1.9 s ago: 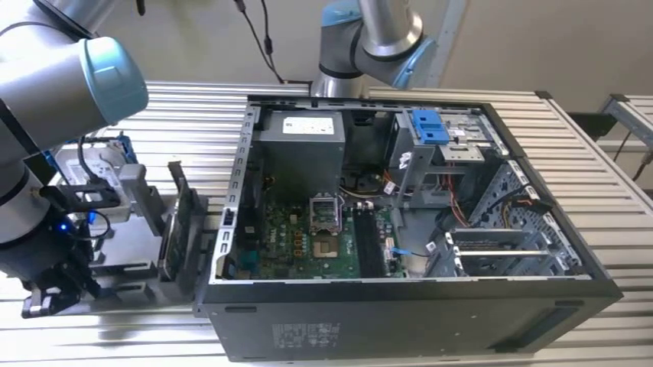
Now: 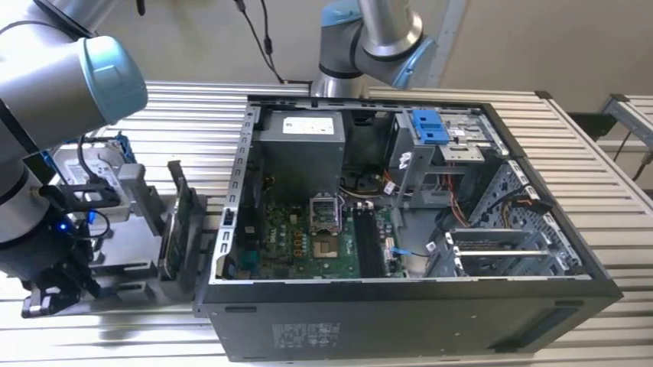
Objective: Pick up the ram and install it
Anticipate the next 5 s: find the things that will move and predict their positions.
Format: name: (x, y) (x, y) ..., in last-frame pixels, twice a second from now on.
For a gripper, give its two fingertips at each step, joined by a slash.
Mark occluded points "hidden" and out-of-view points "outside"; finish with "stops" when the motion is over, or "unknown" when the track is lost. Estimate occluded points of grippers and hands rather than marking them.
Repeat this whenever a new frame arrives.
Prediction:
RAM stick: (90, 293) (87, 290) (84, 288) (81, 284) (79, 283) (77, 281) (76, 279) (74, 277) (71, 274) (68, 272) (66, 270)
gripper: (94, 294)/(93, 297) (93, 292)/(92, 295) (90, 289)/(89, 292) (88, 287)/(87, 290) (86, 285)/(85, 289) (85, 284)/(84, 287) (83, 282)/(82, 285) (80, 279)/(79, 282) (75, 274)/(74, 277) (73, 272)/(72, 275) (72, 270)/(70, 274)

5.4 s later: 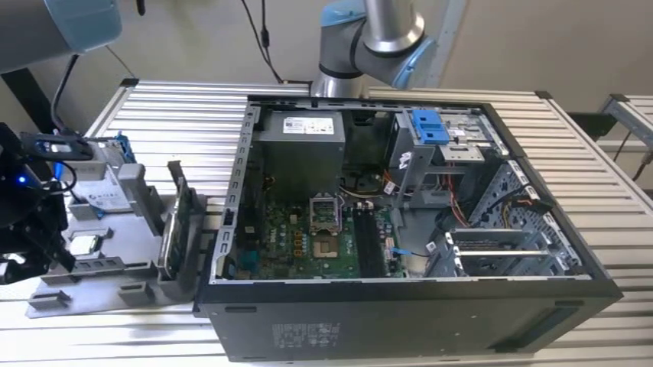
RAM stick: (64, 268) (61, 263) (57, 259) (52, 254) (48, 249) (44, 245) (41, 240) (37, 237) (33, 230) (27, 223) (20, 216)
gripper: (69, 267)/(68, 271) (66, 263)/(64, 267) (62, 259)/(60, 263) (57, 254)/(55, 258) (53, 251)/(52, 254) (49, 246)/(48, 250) (46, 242)/(44, 246) (42, 237)/(41, 240) (38, 231)/(36, 235) (31, 224)/(29, 228) (24, 217)/(22, 220)

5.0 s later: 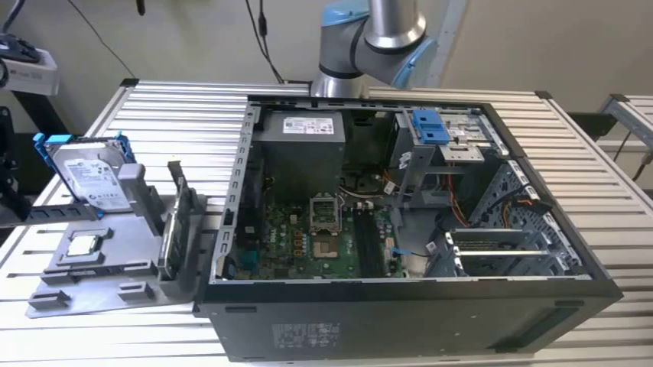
RAM stick: (20, 216) (15, 208) (9, 200) (3, 192) (1, 187) (0, 186) (0, 186) (1, 186) (4, 186) (8, 185) (14, 185)
gripper: (24, 217)/(22, 220) (16, 209)/(14, 212) (9, 201)/(7, 205) (2, 194)/outside outside outside outside outside (3, 187)/(1, 191) (9, 187)/(7, 190) (16, 187)/(14, 190)

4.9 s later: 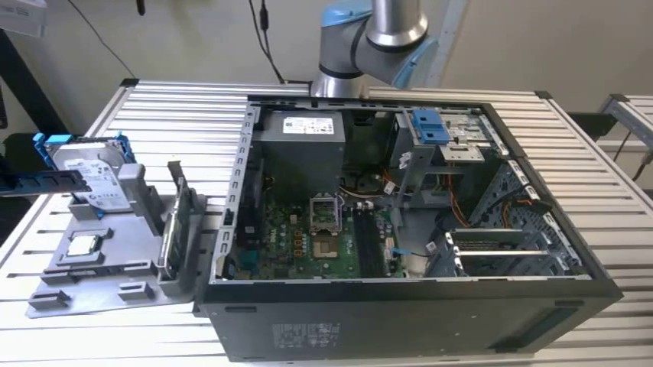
RAM stick: (12, 185) (20, 185) (28, 185) (35, 185) (43, 185) (50, 185) (58, 185) (65, 185) (73, 185) (81, 185) (91, 185)
gripper: (15, 187)/(12, 190) (22, 187)/(20, 190) (31, 187)/(29, 190) (40, 186)/(38, 190) (49, 186)/(47, 190) (58, 186)/(56, 190) (68, 186)/(66, 190) (75, 186)/(74, 190) (82, 186)/(80, 190) (90, 186)/(88, 190) (99, 186)/(97, 190)

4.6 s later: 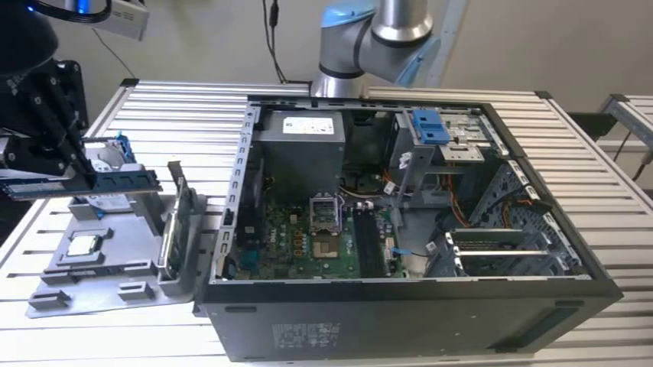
RAM stick: (83, 185) (94, 185) (107, 185) (121, 185) (133, 185) (142, 185) (149, 185) (156, 185) (163, 185) (170, 185) (177, 185)
gripper: (91, 186)/(90, 190) (101, 186)/(100, 190) (116, 186)/(115, 189) (133, 186)/(131, 189) (144, 186)/(143, 189) (152, 185)/(151, 189) (159, 185)/(159, 189) (166, 185)/(165, 189) (172, 185)/(171, 189) (179, 185)/(178, 189) (186, 185)/(185, 189)

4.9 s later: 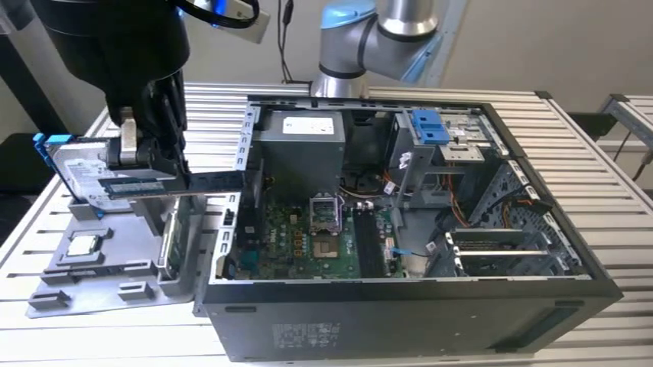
RAM stick: (175, 185) (182, 185) (189, 185) (198, 185) (202, 185) (209, 185) (217, 185) (224, 185) (232, 184) (239, 184) (246, 184)
gripper: (184, 185)/(184, 189) (192, 185)/(192, 189) (200, 185)/(199, 189) (206, 185)/(206, 189) (209, 185)/(209, 188) (216, 185)/(216, 188) (226, 185)/(226, 188) (234, 185)/(233, 188) (237, 185)/(237, 188) (243, 184)/(243, 188) (251, 184)/(251, 188)

